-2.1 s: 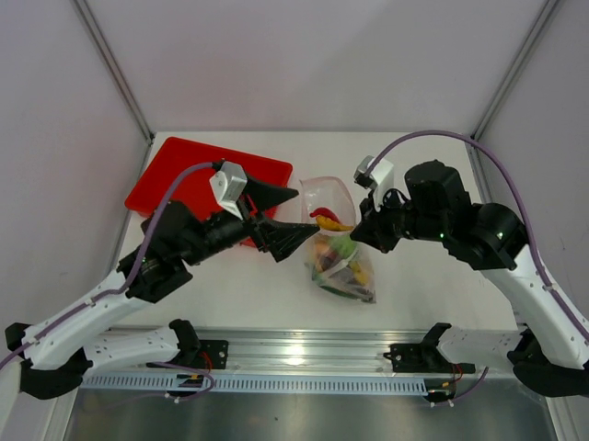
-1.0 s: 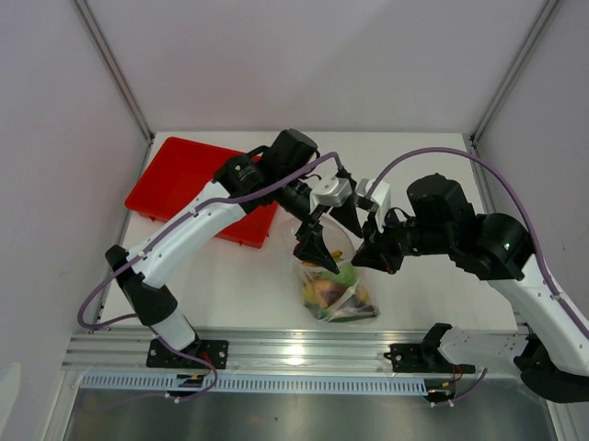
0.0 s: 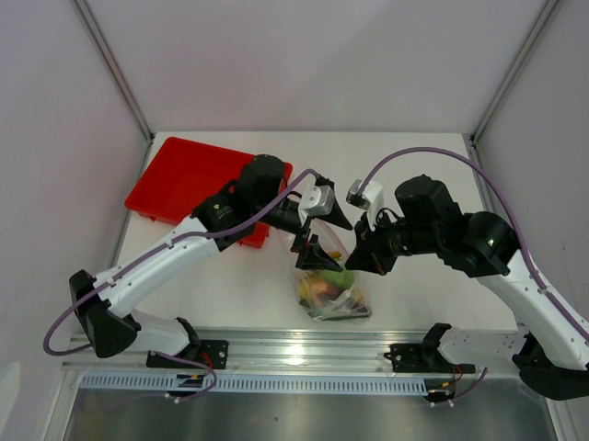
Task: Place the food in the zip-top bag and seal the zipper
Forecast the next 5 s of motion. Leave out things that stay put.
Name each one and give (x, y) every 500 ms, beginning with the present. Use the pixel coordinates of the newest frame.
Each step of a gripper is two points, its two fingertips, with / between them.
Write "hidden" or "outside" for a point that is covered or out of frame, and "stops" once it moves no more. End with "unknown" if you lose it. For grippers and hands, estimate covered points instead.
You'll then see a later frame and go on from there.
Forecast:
clear zip-top bag of food: (328, 276) (325, 275) (319, 275) (315, 278) (313, 280) (313, 280) (312, 280) (310, 278) stops
robot's left gripper: (353, 231)/(343, 269) (361, 245)/(347, 276) (351, 254)/(350, 260) (336, 256)/(336, 256) (333, 258)/(333, 258) (331, 256)/(331, 256) (330, 256)/(330, 256) (338, 236)/(338, 250) (344, 238)/(344, 244) stops
robot's right gripper: (347, 262)/(347, 262) (349, 259)/(349, 259) (354, 256)/(354, 256) (353, 263)/(362, 252) (337, 260)/(344, 248) (339, 258)/(339, 256) (333, 258)/(333, 258) (331, 254)/(331, 254) stops

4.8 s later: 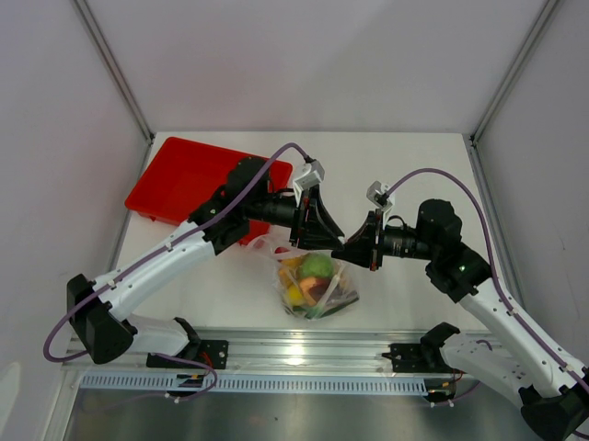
robot's left gripper: (344, 237)/(344, 246) (344, 243)/(344, 245) (342, 241)/(342, 241) (334, 247)/(334, 247) (338, 245)/(338, 245) (334, 236)/(334, 236) (327, 237)/(327, 237) (327, 242)/(327, 242) (323, 235)/(323, 235) (314, 244)/(314, 244) (319, 248)/(319, 248)
robot's right gripper: (331, 253)/(331, 253) (332, 253)/(332, 253) (337, 245)/(337, 245) (332, 253)/(333, 250) (322, 258)/(322, 258) (325, 241)/(325, 241) (325, 246)/(325, 246) (316, 252)/(317, 250) (321, 241)/(321, 241) (326, 239)/(328, 236) (319, 248)/(319, 248)

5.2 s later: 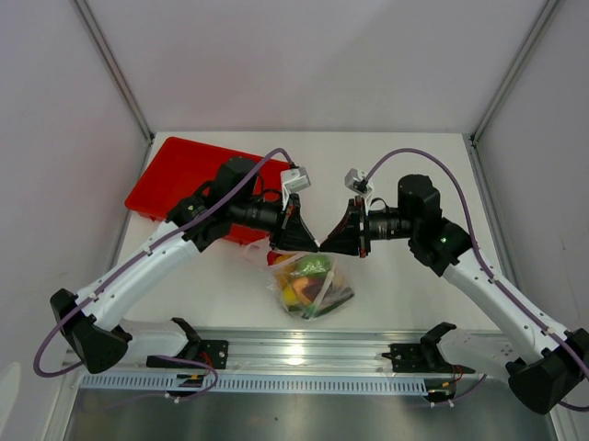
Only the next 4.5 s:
clear zip-top bag of food: (305, 277) (309, 275) (303, 279) (298, 285) (300, 282) (302, 267) (301, 256) (329, 226) (350, 220) (359, 220)
robot's left gripper: (318, 248)/(318, 249) (307, 248)/(307, 248) (298, 256)/(298, 256) (302, 257)/(302, 257) (301, 255)/(301, 255) (263, 245)/(263, 245) (240, 239)/(263, 258) (234, 225)/(262, 243) (252, 248)/(274, 265) (260, 254)/(279, 268)
robot's right gripper: (318, 247)/(318, 247) (330, 228)/(330, 228) (327, 235)/(331, 226) (304, 258)/(304, 247) (303, 252)/(303, 252) (318, 226)/(318, 226) (325, 226)/(325, 226) (362, 191)/(362, 191) (394, 188)/(394, 188) (392, 177)/(424, 181)

